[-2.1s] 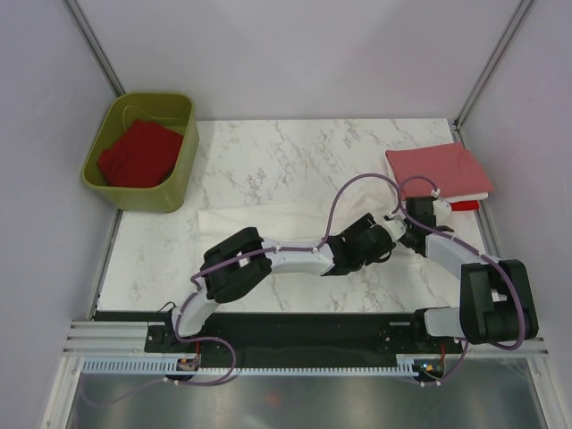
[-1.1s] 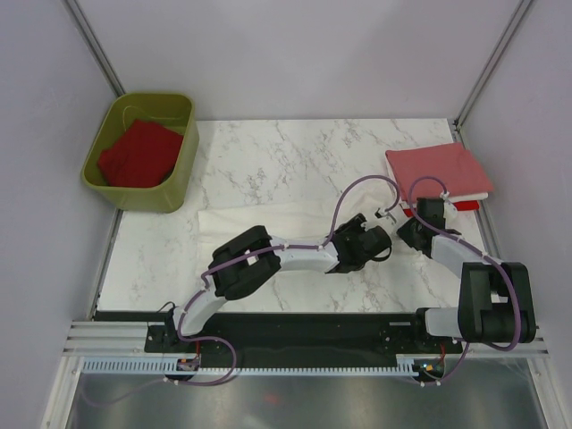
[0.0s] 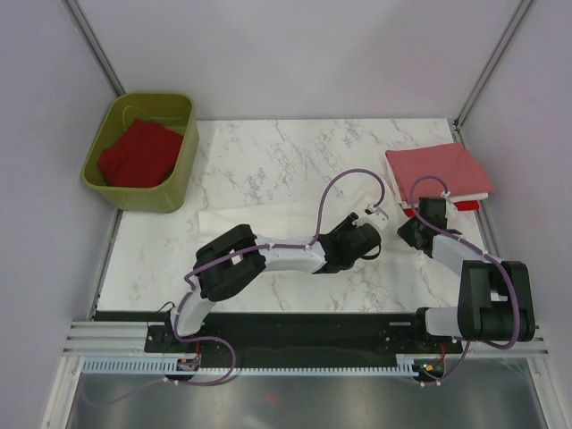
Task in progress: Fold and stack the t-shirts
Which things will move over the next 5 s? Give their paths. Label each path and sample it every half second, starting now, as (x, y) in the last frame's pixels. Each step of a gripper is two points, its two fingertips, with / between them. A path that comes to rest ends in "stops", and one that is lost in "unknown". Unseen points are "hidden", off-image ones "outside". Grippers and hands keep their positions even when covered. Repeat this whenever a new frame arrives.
robot's left gripper: (341, 227)/(348, 233) (334, 220)/(340, 225) (342, 224)/(348, 230) (340, 229)/(347, 236) (344, 238)/(348, 240) (341, 240)/(349, 242) (345, 239)/(353, 241) (353, 238)/(358, 239) (350, 238)/(350, 238) (349, 239)/(351, 239) (351, 242)/(356, 243)

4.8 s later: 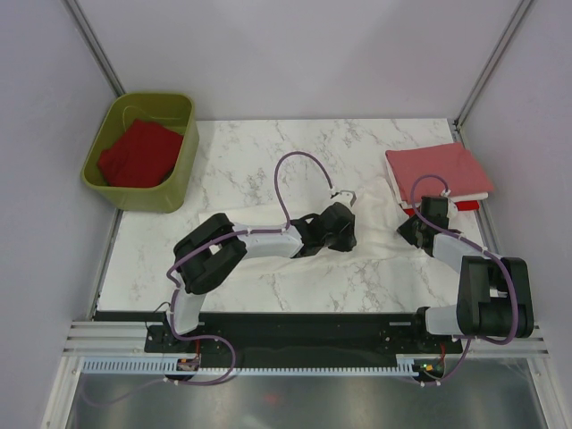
robot's left gripper: (350, 242)/(355, 243) (353, 239)/(353, 239) (350, 246)/(350, 246) (353, 242)/(353, 242) (353, 240)/(353, 240) (352, 241)/(352, 241) (347, 246)/(347, 246) (345, 248)/(345, 248) (331, 249)/(341, 250) (291, 220)/(304, 219) (251, 224)/(265, 220)
robot's right gripper: (399, 230)/(399, 231) (399, 230)/(400, 231) (400, 232)/(405, 237) (401, 234)/(409, 241) (404, 241)/(406, 243) (413, 231)/(413, 231) (412, 243)/(412, 243) (415, 246)/(415, 246) (411, 245)/(420, 257) (393, 251)/(405, 264) (388, 245)/(388, 245)

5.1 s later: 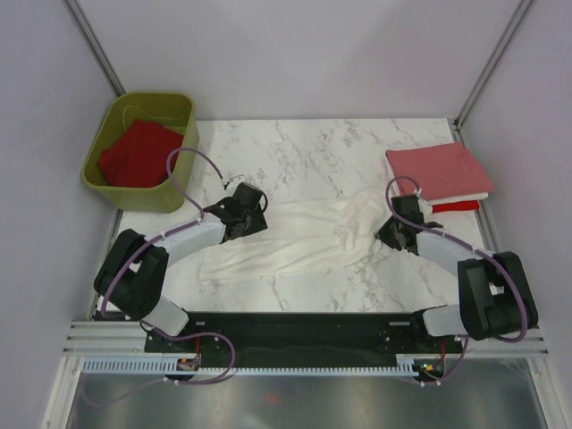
white t-shirt with black print: (297, 236) (259, 227) (264, 206) (265, 202) (269, 204) (296, 216) (315, 221) (312, 220) (312, 220) (314, 223) (313, 226)
robot's left gripper: (248, 228)/(262, 224) (238, 229)/(251, 223) (236, 222)/(249, 215) (213, 231)/(226, 222) (204, 237)/(216, 226) (217, 236)/(232, 227) (232, 224)/(247, 217) (247, 195)/(260, 187) (250, 187)/(261, 178) (254, 181)/(265, 172) (263, 167)/(267, 164)
robot's right gripper: (379, 237)/(379, 237) (333, 189)/(333, 189) (323, 150)/(338, 158) (289, 220)/(307, 225) (270, 235)/(271, 235) (342, 239)/(350, 242) (323, 246)/(336, 244) (298, 298)/(313, 290) (291, 303)/(296, 300) (304, 309)/(304, 309) (305, 317)/(305, 317)

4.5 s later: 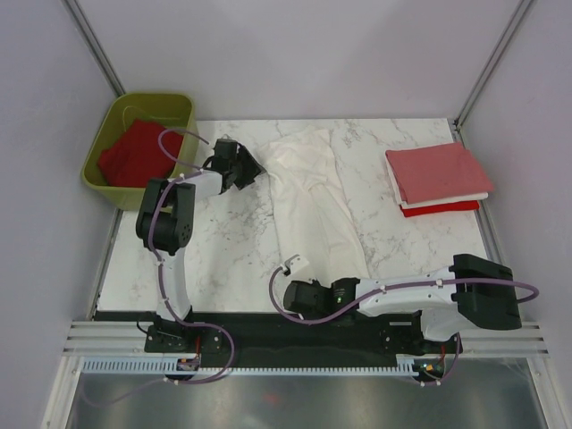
white t-shirt with black print: (314, 223) (312, 226) (311, 229) (310, 231) (309, 224) (306, 213) stops
robot's left gripper: (254, 180)/(265, 171) (264, 166)/(267, 164) (269, 155)/(272, 152) (269, 151)/(274, 146) (272, 145)/(275, 142) (262, 147)/(278, 133) (249, 199)/(270, 188) (245, 270)/(266, 265) (249, 286)/(268, 283) (254, 291)/(261, 289) (264, 295)/(268, 294)
robot's right gripper: (304, 309)/(304, 309) (305, 318)/(305, 318) (299, 334)/(304, 329) (286, 277)/(299, 271) (330, 207)/(343, 209) (328, 221)/(341, 222) (326, 248)/(340, 247) (338, 284)/(350, 283) (334, 295)/(344, 294) (333, 299)/(337, 298) (334, 298)/(334, 298)

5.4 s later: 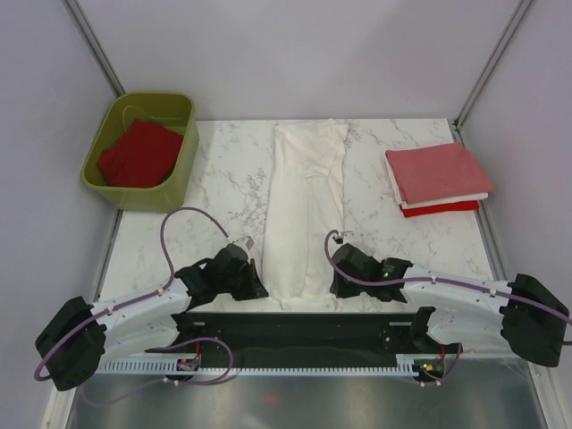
white t-shirt with black print: (306, 213) (307, 194) (307, 182) (308, 178) (308, 176) (308, 176) (308, 176) (308, 175) (307, 177) (303, 192) (299, 212)
robot's left gripper: (267, 293)/(267, 293) (279, 241)/(279, 241) (277, 202)/(277, 202) (278, 187)/(278, 187) (272, 178)/(290, 165) (266, 212)/(282, 203) (264, 227)/(278, 220) (267, 226)/(279, 220) (275, 224)/(275, 224) (271, 239)/(271, 239) (274, 261)/(274, 261)
robot's right gripper: (333, 290)/(333, 290) (334, 236)/(334, 236) (338, 201)/(338, 201) (342, 187)/(342, 187) (330, 173)/(353, 179) (342, 204)/(356, 208) (340, 227)/(348, 230) (341, 224)/(344, 225) (341, 225)/(341, 225) (344, 223)/(344, 223) (352, 235)/(352, 235)

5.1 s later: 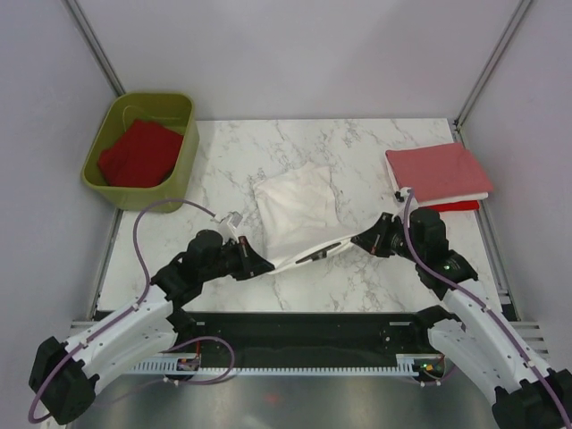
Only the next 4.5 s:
white t-shirt with black print: (299, 218) (302, 220) (302, 217) (302, 212) (303, 206) (303, 206) (306, 212) (309, 214) stops
robot's left gripper: (272, 266)/(272, 266) (267, 264)/(267, 264) (263, 239)/(263, 239) (262, 209)/(262, 209) (253, 185)/(269, 167) (249, 218)/(266, 202) (254, 213)/(270, 199) (261, 205)/(276, 193) (268, 198)/(280, 189) (270, 198)/(280, 192)
robot's right gripper: (353, 239)/(353, 239) (353, 233)/(353, 233) (346, 209)/(346, 209) (339, 185)/(339, 185) (325, 152)/(346, 159) (328, 187)/(348, 191) (332, 214)/(345, 217) (332, 199)/(353, 204) (335, 184)/(348, 189) (334, 185)/(341, 188)

